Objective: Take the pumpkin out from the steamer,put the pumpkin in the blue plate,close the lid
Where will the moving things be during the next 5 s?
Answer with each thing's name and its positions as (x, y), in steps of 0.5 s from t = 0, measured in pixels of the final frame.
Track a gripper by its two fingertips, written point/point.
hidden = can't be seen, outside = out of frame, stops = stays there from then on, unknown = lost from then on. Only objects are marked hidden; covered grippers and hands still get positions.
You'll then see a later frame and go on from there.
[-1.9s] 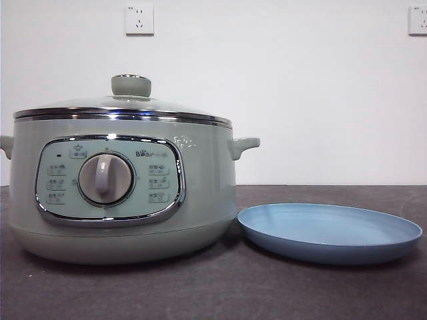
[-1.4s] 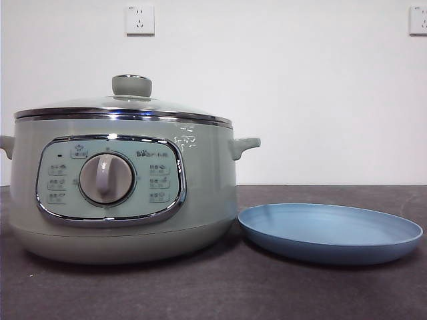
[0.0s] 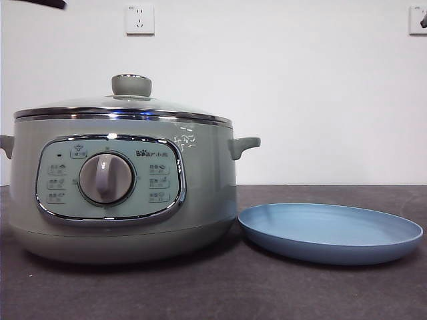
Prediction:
glass steamer lid: (123, 105) (123, 105) (123, 105) (123, 105) (120, 97) (93, 44) (67, 1) hidden hidden hidden hidden
orange pumpkin: hidden hidden hidden hidden hidden hidden hidden hidden hidden (170, 105) (307, 36)
left gripper: (65, 6)/(110, 0) (107, 65)/(153, 41) (115, 96)/(163, 90) (119, 96)/(156, 97) (118, 85)/(153, 86) (110, 59)/(146, 61) outside outside outside outside outside
right gripper: (400, 0)/(422, 25) (394, 0)/(417, 27) (395, 0)/(419, 29) (395, 0)/(419, 29) (390, 0)/(416, 28) (340, 0)/(377, 35) (231, 7)/(280, 53) (122, 73)/(180, 96) (114, 109)/(168, 111) (135, 116)/(184, 105) (272, 43)/(329, 40)

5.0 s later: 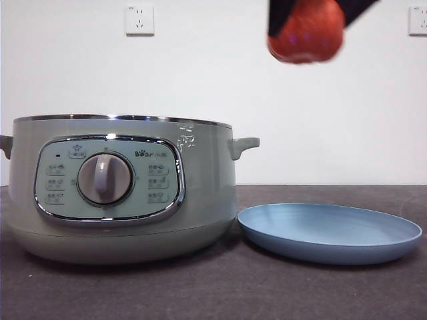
glass steamer lid: hidden (75, 0) (75, 0) (74, 1) (93, 29) (124, 81) (127, 102) (122, 104) stops
orange pumpkin: (306, 31) (331, 155) (332, 216) stops
left gripper: outside outside outside outside outside (120, 65)/(155, 65) (123, 93)/(158, 93) (117, 96)/(157, 95) (114, 97)/(159, 95) outside (0, 63)/(7, 51)
right gripper: (271, 38)/(328, 35) (292, 163)/(352, 156) (295, 226)/(352, 216) (292, 182)/(353, 181) (296, 104)/(358, 117) (306, 40)/(368, 61) (310, 39)/(372, 59) (313, 41)/(376, 59) (322, 32)/(374, 48) (352, 23)/(377, 33) (391, 28)/(395, 35)

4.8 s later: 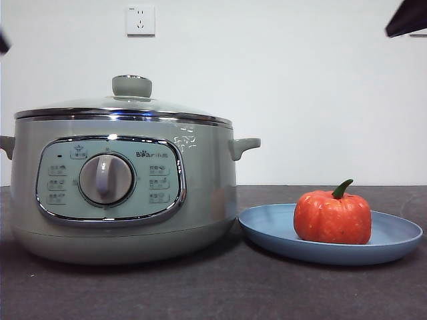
right gripper: (386, 29)/(390, 35) (398, 27)/(402, 34) (400, 27)/(403, 34) (400, 27)/(403, 34) (400, 27)/(403, 34) (400, 27)/(403, 34) (400, 27)/(403, 34) (400, 27)/(403, 34) (400, 27)/(403, 34) (406, 35)/(410, 41) outside

